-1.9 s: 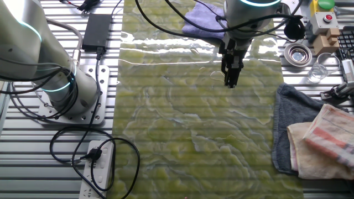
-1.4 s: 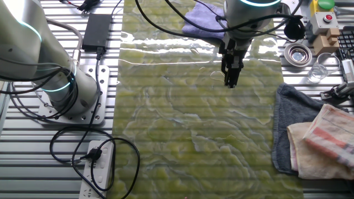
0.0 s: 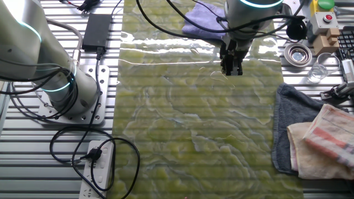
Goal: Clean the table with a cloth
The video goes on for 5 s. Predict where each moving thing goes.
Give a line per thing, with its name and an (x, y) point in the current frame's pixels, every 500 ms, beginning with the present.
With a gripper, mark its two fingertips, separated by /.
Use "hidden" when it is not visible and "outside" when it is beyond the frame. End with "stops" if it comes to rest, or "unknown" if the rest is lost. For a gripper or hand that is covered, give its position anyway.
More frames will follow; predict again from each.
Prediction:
gripper: (225, 70)/(225, 73) (225, 72)/(225, 72) (225, 72)/(225, 72) (225, 72)/(225, 72) (225, 71)/(225, 71) (225, 71)/(225, 71) (218, 50)/(218, 50) (215, 38)/(215, 38) (215, 38)/(215, 38) (211, 26)/(211, 26) (209, 15)/(209, 15)

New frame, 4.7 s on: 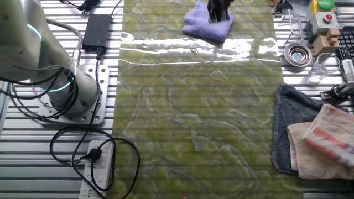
gripper: (209, 18)/(209, 18) (208, 15)/(208, 15) (209, 15)/(209, 15) (210, 10)/(210, 10) (209, 12)/(209, 12) (206, 10)/(207, 14) (206, 10)/(207, 14) (206, 10)/(208, 14) (206, 11)/(208, 14) (205, 10)/(208, 14) (204, 8)/(206, 11)

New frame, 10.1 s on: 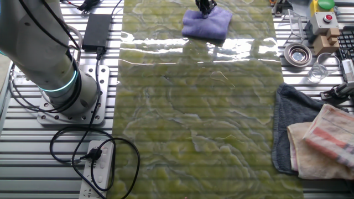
purple cloth: (207, 23) (205, 28) (202, 34) (201, 37) (199, 41) (198, 42) (198, 43) (197, 42) (197, 42) (198, 46) (200, 52)
gripper: (205, 18)/(205, 18) (201, 23)/(202, 24) (199, 27)/(199, 28) (197, 31)/(197, 31) (194, 33)/(195, 33) (193, 35)/(193, 35) (193, 35)/(193, 35) (193, 35)/(193, 35) (193, 34)/(193, 35) (194, 39)/(194, 40) (196, 47)/(196, 47)

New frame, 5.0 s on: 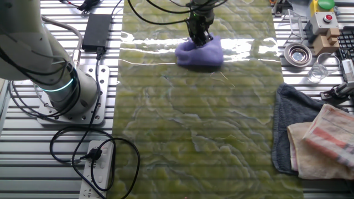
purple cloth: (200, 52) (202, 57) (204, 62) (206, 64) (206, 65) (206, 65) (206, 65) (206, 65) (210, 70) (213, 74) (216, 79)
gripper: (196, 47)/(196, 47) (197, 53)/(198, 53) (198, 60)/(198, 60) (200, 62)/(200, 62) (200, 61)/(201, 61) (201, 60)/(201, 61) (200, 61)/(201, 61) (201, 60)/(201, 61) (204, 65)/(205, 66) (210, 72)/(210, 72) (213, 79)/(213, 79)

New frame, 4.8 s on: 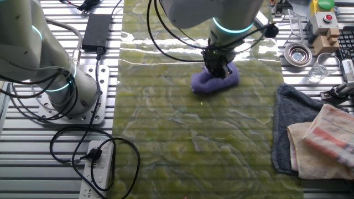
purple cloth: (216, 77) (216, 82) (217, 87) (216, 93) (213, 98) (209, 106) (207, 108) (207, 109) (206, 109) stops
gripper: (212, 76)/(212, 77) (213, 81)/(213, 82) (213, 86)/(213, 86) (211, 90)/(212, 90) (207, 96)/(208, 96) (203, 102)/(204, 103) (201, 105)/(201, 106) stops

